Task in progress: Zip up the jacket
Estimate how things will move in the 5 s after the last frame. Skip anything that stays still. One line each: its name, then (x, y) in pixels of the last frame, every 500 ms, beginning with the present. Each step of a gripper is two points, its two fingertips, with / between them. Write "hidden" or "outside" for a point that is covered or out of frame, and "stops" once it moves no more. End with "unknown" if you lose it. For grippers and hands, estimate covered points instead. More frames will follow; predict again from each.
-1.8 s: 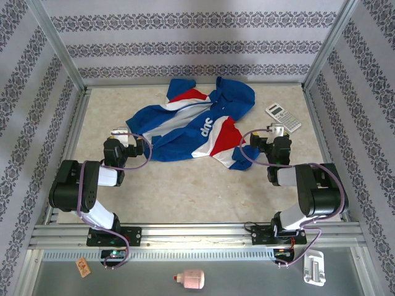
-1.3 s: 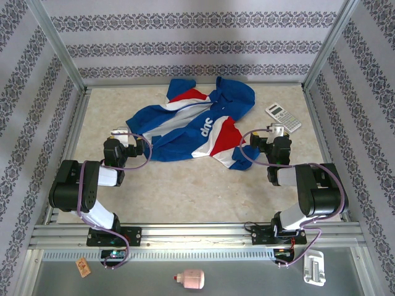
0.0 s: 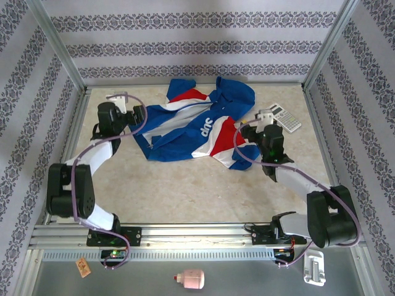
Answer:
blue, red and white hooded jacket: (198, 125) (198, 125) (195, 128) (189, 131) (187, 133) (185, 134) stops
robot's left gripper: (125, 106)/(141, 106) (145, 119)/(152, 117) (150, 142)/(154, 140) (160, 171)/(165, 169) (160, 133)/(169, 133) (167, 142)/(174, 141) (161, 147)/(166, 145) (156, 153)/(162, 151) (148, 157)/(155, 155) (157, 185)/(163, 183) (165, 189)/(176, 187)
robot's right gripper: (245, 121)/(263, 120) (211, 124)/(222, 126) (202, 140)/(205, 140) (203, 132)/(207, 132) (204, 133)/(210, 132) (195, 153)/(200, 153) (203, 143)/(207, 142) (204, 141)/(208, 141) (193, 146)/(198, 144) (180, 163)/(185, 162) (180, 164)/(182, 163)

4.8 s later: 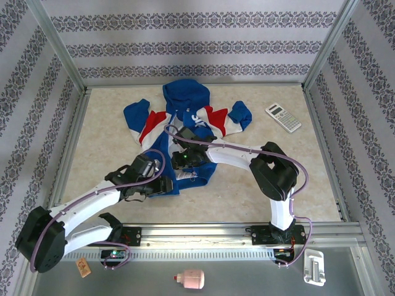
robot's left gripper: (161, 189)/(171, 187) (171, 184)/(183, 183) (179, 177)/(179, 177) (158, 188)/(168, 185) (164, 184)/(164, 184) (165, 185)/(165, 185) (166, 185)/(166, 185) (163, 178)/(170, 176) (171, 172)/(178, 169) (175, 177)/(175, 177) (174, 177)/(174, 177)
robot's right gripper: (175, 165)/(178, 165) (185, 160)/(187, 160) (190, 164)/(192, 164) (190, 163)/(193, 164) (179, 163)/(185, 163) (168, 170)/(174, 171) (166, 172)/(174, 173) (172, 170)/(172, 170) (178, 156)/(178, 156) (177, 160)/(183, 160) (178, 164)/(182, 164)

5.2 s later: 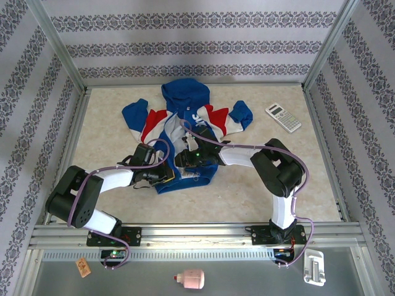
robot's left gripper: (174, 176)/(174, 176) (173, 175)/(173, 175) (172, 174)/(172, 174) (172, 172)/(172, 172) (167, 163)/(172, 160) (165, 157)/(168, 156) (175, 164)/(179, 163) (177, 168)/(181, 167) (180, 167)/(182, 165) (179, 166)/(179, 166) (177, 164)/(177, 164)
robot's right gripper: (175, 164)/(179, 164) (181, 169)/(186, 169) (177, 169)/(182, 169) (175, 167)/(175, 167) (176, 159)/(176, 159) (180, 159)/(180, 159) (182, 158)/(182, 158) (180, 158)/(180, 158) (180, 157)/(180, 157) (178, 160)/(181, 162) (177, 159)/(177, 159)

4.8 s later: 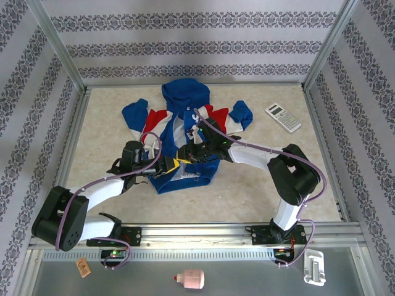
robot's left gripper: (178, 164)/(178, 164) (172, 163)/(175, 160) (171, 159)/(173, 158) (174, 163)/(176, 162) (175, 164)/(177, 162) (177, 164)/(177, 163) (177, 162)/(177, 162) (179, 165)/(179, 165) (180, 165)/(180, 165) (180, 168)/(180, 168) (181, 169)/(181, 169)
robot's right gripper: (176, 158)/(178, 159) (178, 160)/(178, 160) (177, 158)/(177, 158) (177, 158)/(177, 158) (176, 158)/(176, 159) (176, 159)/(176, 159) (189, 149)/(194, 152) (199, 164)/(202, 165) (198, 169)/(204, 170) (191, 170)/(195, 170) (188, 169)/(194, 170)

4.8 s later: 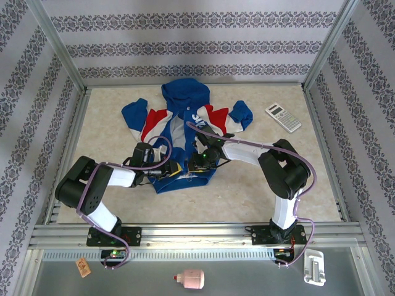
robot's left gripper: (181, 169)/(181, 169) (181, 169)/(181, 169) (181, 170)/(181, 169) (174, 154)/(174, 154) (170, 150)/(170, 150) (168, 147)/(168, 147) (169, 149)/(169, 149) (165, 146)/(166, 146) (165, 141)/(165, 141) (166, 140)/(166, 140) (166, 144)/(166, 144)
robot's right gripper: (190, 170)/(194, 170) (188, 169)/(194, 170) (190, 171)/(190, 171) (183, 157)/(184, 157) (179, 148)/(179, 148) (178, 145)/(178, 145) (175, 141)/(175, 141) stops

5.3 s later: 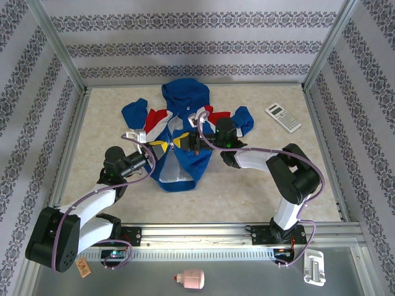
robot's left gripper: (166, 143)/(166, 143) (166, 143)/(166, 143) (165, 142)/(166, 142) (166, 144)/(166, 144) (165, 143)/(165, 143) (166, 145)/(166, 145) (166, 149)/(166, 149) (161, 154)/(166, 157) (163, 156)/(167, 155) (166, 153)/(166, 152) (166, 156)/(166, 156)
robot's right gripper: (174, 141)/(174, 141) (174, 142)/(174, 142) (173, 143)/(173, 143) (173, 143)/(173, 143) (173, 142)/(173, 142) (172, 142)/(172, 142) (172, 143)/(172, 143) (171, 147)/(171, 146) (171, 148)/(171, 148) (171, 149)/(171, 149) (170, 151)/(170, 151)

